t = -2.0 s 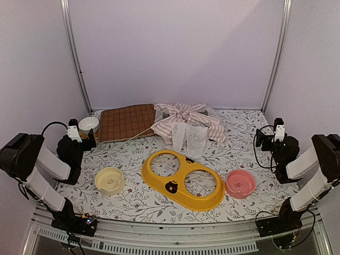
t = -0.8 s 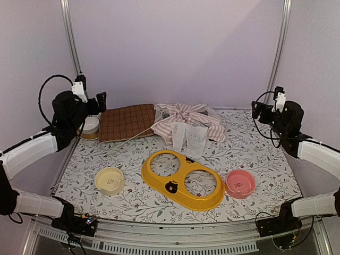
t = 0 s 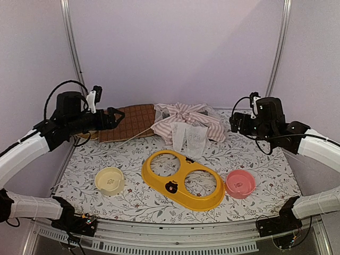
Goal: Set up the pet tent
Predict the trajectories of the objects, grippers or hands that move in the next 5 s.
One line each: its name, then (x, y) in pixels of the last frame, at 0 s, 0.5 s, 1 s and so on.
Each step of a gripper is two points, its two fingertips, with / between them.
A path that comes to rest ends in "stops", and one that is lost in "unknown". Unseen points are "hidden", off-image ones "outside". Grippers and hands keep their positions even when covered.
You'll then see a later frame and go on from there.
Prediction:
robot's left gripper: (108, 117)/(125, 115) (119, 124)/(135, 123) (135, 121)/(148, 122) (149, 123)/(157, 125) (151, 127)/(158, 130) (157, 128)/(159, 129) (164, 131)/(165, 132) (163, 127)/(165, 128) (144, 124)/(152, 127) (120, 147)/(133, 150) (125, 156)/(132, 158)
robot's right gripper: (230, 119)/(251, 122) (234, 121)/(252, 127) (221, 129)/(237, 133) (216, 133)/(232, 135) (216, 136)/(231, 138) (219, 130)/(236, 135) (211, 133)/(228, 137) (197, 129)/(212, 135) (191, 127)/(205, 134) (191, 128)/(206, 133) (194, 131)/(208, 136)

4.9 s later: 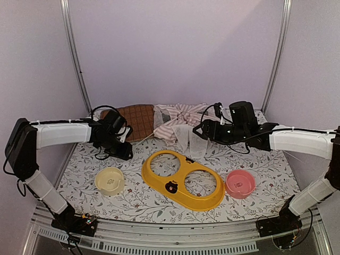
pink striped pet tent with white poles: (188, 125) (188, 125) (192, 124) (194, 123) (195, 123) (195, 123) (196, 123) (196, 123) (196, 122) (196, 117) (197, 113)
robot's left gripper: (124, 155)/(132, 157) (138, 153)/(138, 153) (152, 147)/(152, 147) (161, 150)/(162, 150) (164, 153)/(164, 153) (164, 153)/(165, 153) (167, 150)/(167, 150) (167, 148)/(169, 148) (155, 134)/(163, 136) (143, 121)/(151, 124) (157, 123)/(163, 125)
robot's right gripper: (193, 131)/(207, 136) (191, 136)/(205, 140) (159, 165)/(174, 166) (123, 201)/(137, 197) (111, 212)/(120, 209) (115, 212)/(122, 211) (115, 211)/(122, 210) (122, 213)/(122, 213) (126, 213)/(126, 213) (127, 194)/(127, 194) (137, 178)/(137, 178)

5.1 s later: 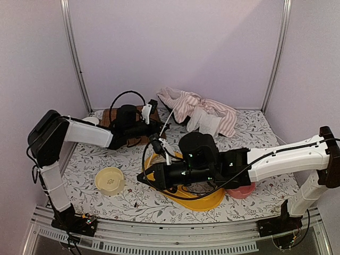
pink striped pet tent with white poles: (197, 112) (197, 112) (198, 113) (192, 114) (181, 116) (173, 118) (171, 110) (170, 105) (170, 100) (170, 94) (168, 94)
robot's left gripper: (162, 123)/(169, 126) (172, 121)/(181, 124) (178, 118)/(178, 118) (175, 117)/(175, 117) (167, 128)/(167, 128) (158, 133)/(158, 133) (161, 138)/(162, 138) (162, 141)/(162, 141) (164, 137)/(164, 137) (165, 135)/(166, 135) (168, 139)/(168, 140)
robot's right gripper: (139, 177)/(139, 177) (139, 176)/(140, 176) (146, 167)/(146, 167) (154, 137)/(154, 137) (161, 129)/(161, 129) (162, 189)/(163, 189) (159, 191)/(159, 191) (160, 172)/(160, 172) (161, 149)/(161, 149) (169, 127)/(170, 127) (168, 114)/(169, 114)

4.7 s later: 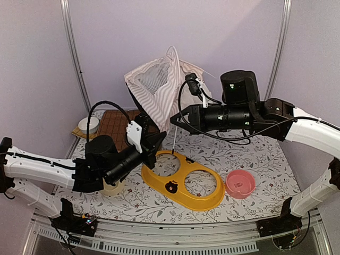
pink striped pet tent with white poles: (169, 92) (167, 95) (167, 98) (169, 104) (169, 104) (168, 106) (167, 108) (167, 108) (167, 108) (166, 111) (165, 112)
brown quilted mat: (129, 130) (129, 130) (128, 131) (127, 131) (127, 131) (127, 132) (125, 133) stops
yellow double bowl holder: (183, 180) (183, 180) (183, 180) (183, 180) (183, 180) (183, 183) (182, 186) stops
robot's left gripper: (166, 136)/(166, 136) (168, 143)/(169, 143) (168, 150)/(168, 150) (167, 155)/(168, 156) (167, 157)/(168, 157) (168, 159)/(169, 159) (167, 159)/(167, 159) (168, 159)/(168, 159) (167, 159)/(167, 159) (166, 161)/(166, 161) (164, 161)/(164, 161)
robot's right gripper: (172, 118)/(173, 118) (166, 113)/(167, 113) (163, 111)/(163, 111) (162, 111)/(163, 111) (162, 111)/(162, 111) (162, 112)/(162, 112) (163, 112)/(163, 112) (162, 112)/(163, 112) (162, 112)/(162, 112) (161, 115)/(162, 115) (162, 116)/(162, 116)

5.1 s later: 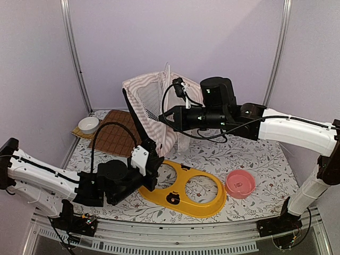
pink striped pet tent with white poles: (165, 112) (165, 112) (165, 112) (165, 111) (165, 111) (166, 110) (168, 107) (176, 95) (177, 94) (177, 95) (177, 99)
robot's left gripper: (164, 161)/(164, 161) (163, 160)/(164, 160) (163, 160)/(164, 160) (162, 157)/(162, 157) (163, 156)/(164, 156) (162, 152)/(162, 152) (161, 152)/(163, 153) (154, 145)/(157, 147) (154, 130)/(160, 133) (148, 121)/(156, 124) (141, 101)/(151, 103)
robot's right gripper: (162, 116)/(162, 116) (163, 117)/(163, 117) (163, 117)/(163, 117) (163, 117)/(163, 117) (164, 117)/(164, 117) (161, 118)/(162, 118) (161, 115)/(162, 115) (164, 107)/(165, 107) (163, 107)/(164, 107) (160, 111)/(161, 111) (154, 129)/(162, 127)

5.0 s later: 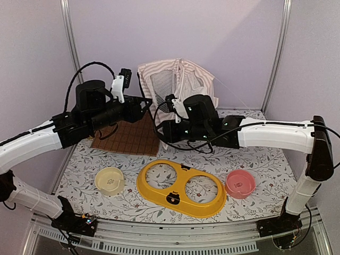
pink striped pet tent with white poles: (177, 100) (177, 101) (176, 101) (176, 100) (172, 100) (167, 99) (159, 93) (151, 88) (145, 85) (140, 82) (140, 81)
robot's left gripper: (142, 100)/(152, 101) (160, 76)/(171, 77) (167, 95)/(174, 96) (165, 94)/(165, 94) (156, 91)/(157, 91) (140, 85)/(140, 86) (128, 77)/(129, 77) (118, 73)/(119, 73) (113, 70)/(113, 70) (106, 68)/(107, 68) (110, 67)/(110, 68)
robot's right gripper: (155, 131)/(163, 129) (152, 147)/(159, 144) (147, 149)/(154, 146) (146, 150)/(160, 144) (149, 139)/(165, 128) (186, 86)/(204, 80) (218, 97)/(235, 94) (219, 123)/(236, 119) (223, 144)/(235, 141) (227, 150)/(236, 147) (231, 148)/(232, 148)

